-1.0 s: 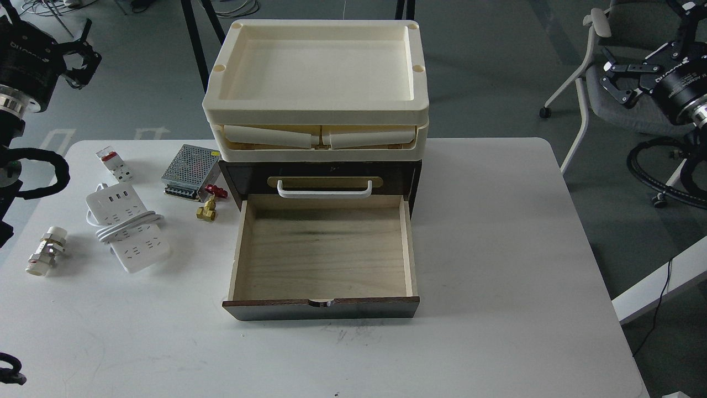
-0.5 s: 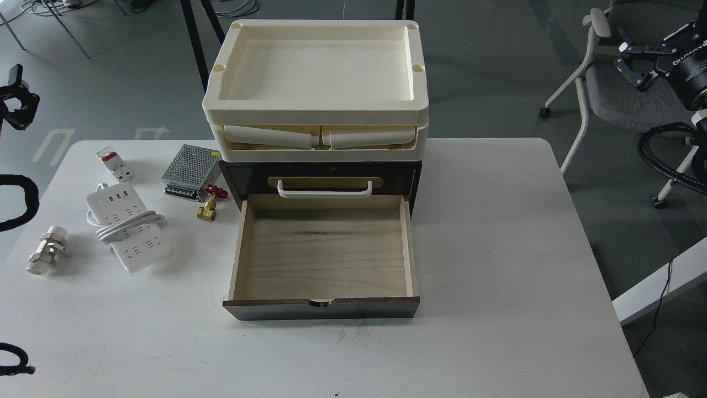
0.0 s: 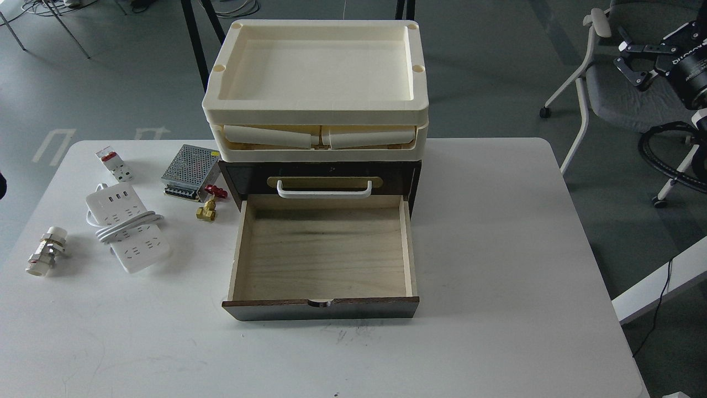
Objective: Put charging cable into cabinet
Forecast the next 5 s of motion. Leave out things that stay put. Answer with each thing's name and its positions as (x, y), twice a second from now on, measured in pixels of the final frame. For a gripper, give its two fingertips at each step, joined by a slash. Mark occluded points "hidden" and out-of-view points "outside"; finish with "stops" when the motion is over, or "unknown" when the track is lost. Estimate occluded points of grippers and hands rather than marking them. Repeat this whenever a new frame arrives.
white power strip with coiled cable: (127, 227) (127, 227) (127, 227) (127, 227) (128, 227) (131, 227) (130, 216) (50, 195) (172, 211) (286, 224) (299, 230)
robot's left gripper: outside outside (127, 197)/(86, 178) (151, 224)/(114, 205) (152, 227)/(117, 207) (132, 223)/(127, 220) (135, 209)/(135, 209) (44, 173)/(44, 173) (165, 183)/(165, 183) (276, 204)/(276, 204) (287, 222)/(287, 222)
robot's right gripper: outside/(626, 24) outside/(627, 44) (701, 20)/(638, 63) (703, 30)/(641, 72) (701, 36)/(640, 77) (701, 44)/(641, 84) (704, 54)/(645, 93) (705, 56)/(645, 95) outside/(665, 88) outside/(676, 100) outside/(673, 103)

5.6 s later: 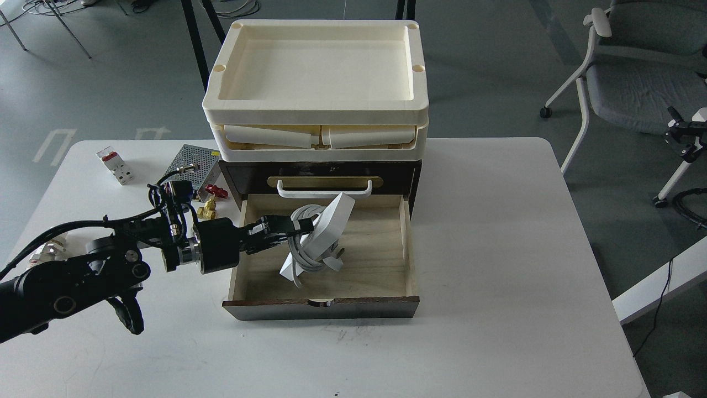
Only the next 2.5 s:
white power strip with coiled cable: (316, 237) (305, 243) (291, 248) (309, 250) (315, 248) (315, 248)
robot's left gripper: (308, 225)/(307, 226) (296, 233)/(296, 233) (286, 231)/(282, 234) (313, 234)/(297, 246) (247, 202)/(232, 222) (45, 49)/(78, 96)
robot's right gripper: outside/(676, 107) outside/(674, 109) outside/(675, 113) outside/(674, 119) outside/(673, 121) outside/(600, 45)

